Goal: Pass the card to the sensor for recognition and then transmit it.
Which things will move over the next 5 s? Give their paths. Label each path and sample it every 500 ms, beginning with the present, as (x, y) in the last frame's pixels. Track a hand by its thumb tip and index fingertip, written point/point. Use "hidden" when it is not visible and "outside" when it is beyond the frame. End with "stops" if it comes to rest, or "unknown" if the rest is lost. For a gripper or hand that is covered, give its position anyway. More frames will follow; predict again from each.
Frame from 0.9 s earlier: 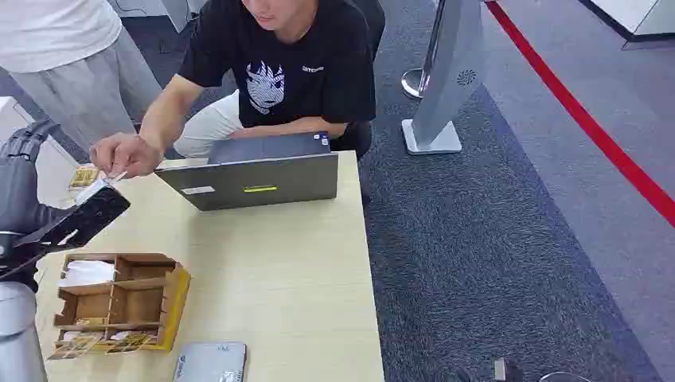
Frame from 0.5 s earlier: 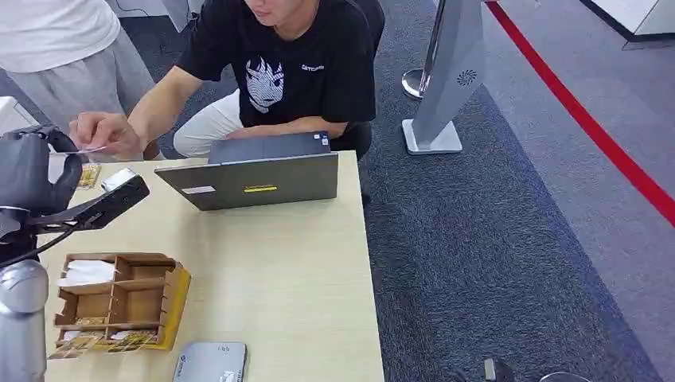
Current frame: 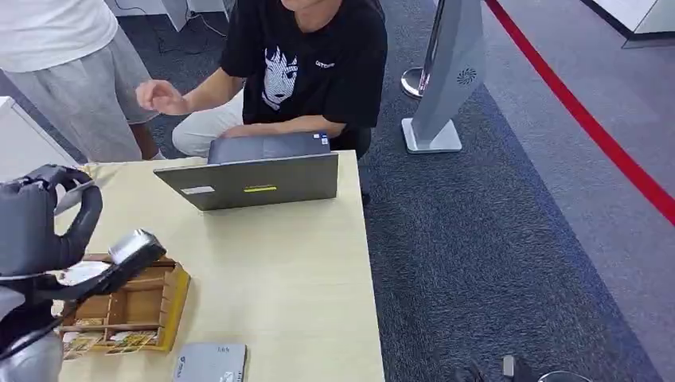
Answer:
white ID card: (84, 188) (141, 272) (184, 337) (199, 360) (205, 364) (169, 310) (98, 221) (92, 206) (87, 191) (81, 176) (81, 176)
left robot hand: (92, 190)/(86, 177) (154, 270)/(151, 258) (193, 335)/(192, 322) (199, 361)/(197, 348) (207, 365)/(204, 350) (181, 307)/(180, 297) (100, 224)/(95, 211) (121, 262)/(120, 230) (142, 300)/(146, 248) (162, 338)/(171, 267) (137, 363)/(144, 290)
right robot hand: (462, 379)/(477, 370) (461, 377)/(475, 366) (460, 377)/(474, 363) (460, 377)/(472, 361) (460, 377)/(472, 360) (456, 369)/(472, 358) (448, 372)/(463, 360) (451, 374)/(465, 361) stops
human hand on the left: (155, 102)/(145, 106) (183, 109)/(171, 107) (200, 118)/(190, 118) (198, 132)/(193, 137) (192, 145)/(187, 149) (170, 150)/(169, 157) (133, 146)/(100, 172) (121, 155)/(92, 171) (108, 164)/(85, 170) (96, 173)/(77, 169) (86, 184)/(71, 173)
human hand on the right: (225, 133)/(217, 141) (237, 121)/(234, 128) (246, 115)/(245, 121) (248, 119)/(248, 125) (248, 126)/(250, 133) (233, 133)/(226, 141) stops

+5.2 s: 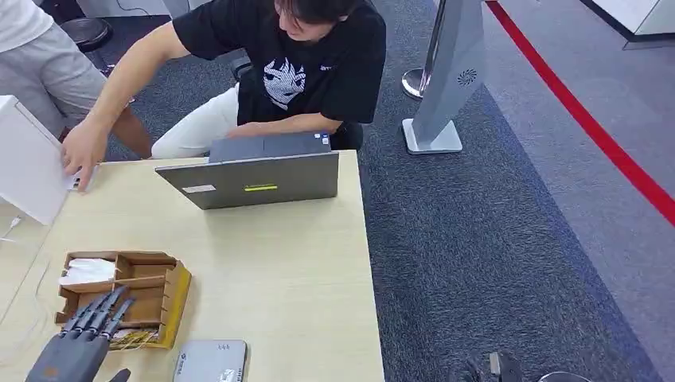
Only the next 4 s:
yellow printed card: (133, 341) (133, 341) (133, 341) (132, 337) (131, 331) (100, 272) (40, 197) (66, 191) (91, 184)
left robot hand: (127, 372)/(133, 300) (120, 366)/(125, 294) (124, 362)/(128, 291) (126, 352)/(130, 304) (121, 337)/(124, 325) (92, 279)/(93, 267) (26, 206)/(27, 194) outside outside
human hand on the left: (82, 189)/(69, 175) (81, 190)/(67, 174) (96, 161)/(80, 156) (129, 149)/(113, 152) (166, 160)/(151, 164) (152, 146)/(140, 155) (120, 107)/(112, 131) (123, 132)/(110, 148) (126, 157)/(109, 166)

